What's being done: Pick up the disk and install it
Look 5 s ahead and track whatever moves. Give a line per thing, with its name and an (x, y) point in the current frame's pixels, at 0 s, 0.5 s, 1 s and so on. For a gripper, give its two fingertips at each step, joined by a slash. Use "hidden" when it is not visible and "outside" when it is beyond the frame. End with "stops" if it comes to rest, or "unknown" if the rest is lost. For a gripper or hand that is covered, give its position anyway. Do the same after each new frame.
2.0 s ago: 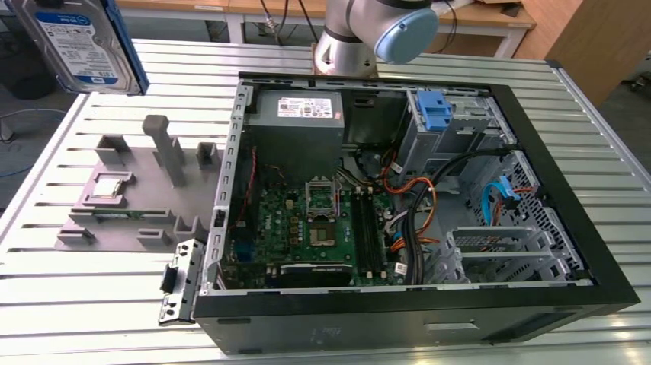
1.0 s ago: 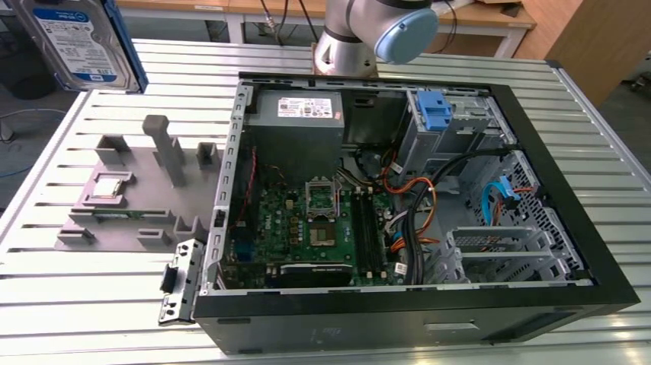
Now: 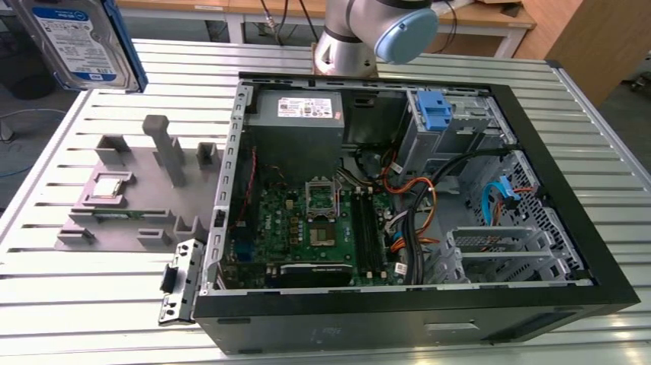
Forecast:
hard disk in blue caddy: (76, 40) (75, 38) (75, 37) (75, 36) (74, 34) (73, 32) (72, 29) stops
gripper: outside/(49, 7) outside/(48, 5) outside/(48, 5) outside/(48, 5) outside outside outside stops

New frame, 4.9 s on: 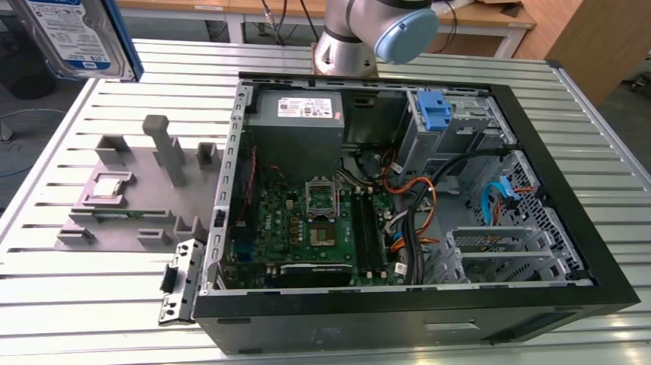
hard disk in blue caddy: (70, 26) (70, 26) (70, 25) (69, 23) (70, 23) (70, 23) (70, 22) (71, 22) (74, 22) (79, 23) (88, 23)

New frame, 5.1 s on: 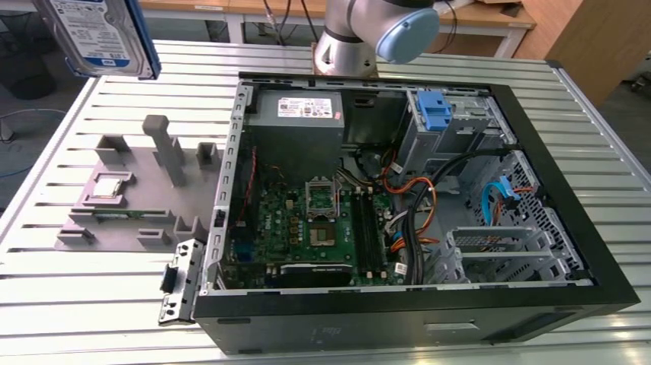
hard disk in blue caddy: (90, 23) (95, 23) (97, 23) (99, 24) (105, 25) (118, 25) (132, 25) (145, 26) (156, 27) (160, 29) (163, 32)

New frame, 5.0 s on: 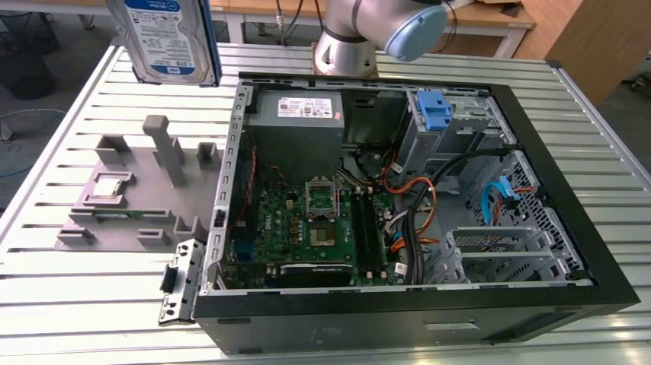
hard disk in blue caddy: (163, 32) (178, 34) (194, 35) (213, 35) (231, 36) (249, 37) (268, 37) (287, 38) (306, 39) (324, 40) (341, 41)
gripper: outside outside outside outside/(199, 0) outside/(220, 1) outside/(241, 2) outside/(262, 3) outside/(283, 4) outside/(303, 5) outside/(323, 6) outside/(342, 7)

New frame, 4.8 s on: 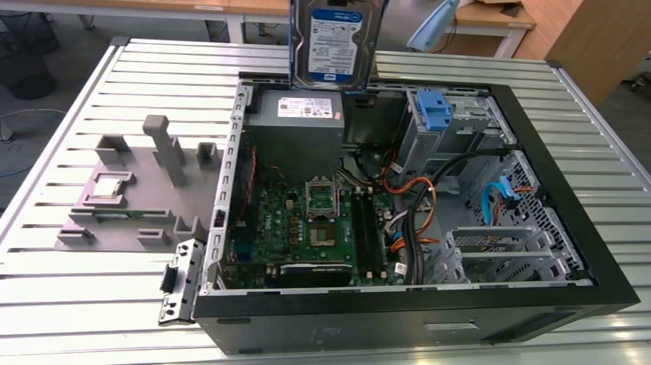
hard disk in blue caddy: (335, 41) (351, 41) (367, 42) (374, 44) (376, 47) (378, 51) (379, 54) (380, 57) (380, 60) stops
gripper: outside/(335, 7) outside/(352, 7) outside/(367, 8) outside/(376, 11) (376, 3)/(378, 14) (377, 6)/(379, 18) (378, 11)/(380, 23) (379, 13)/(381, 26) stops

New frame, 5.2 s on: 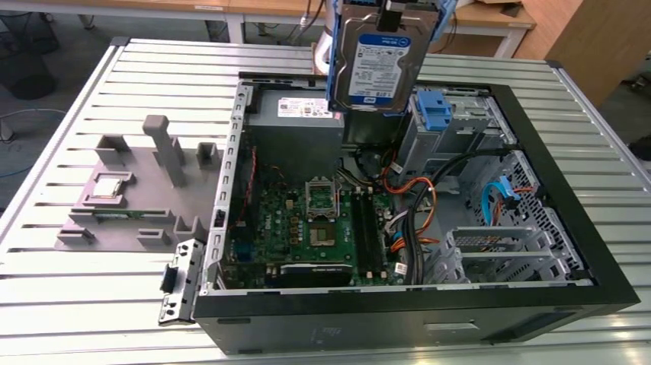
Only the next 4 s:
gripper: (380, 18)/(382, 31) (381, 20)/(383, 33) (381, 23)/(384, 36) (382, 25)/(384, 39) (382, 28)/(385, 41) (383, 30)/(385, 44) (383, 32)/(386, 46) stops

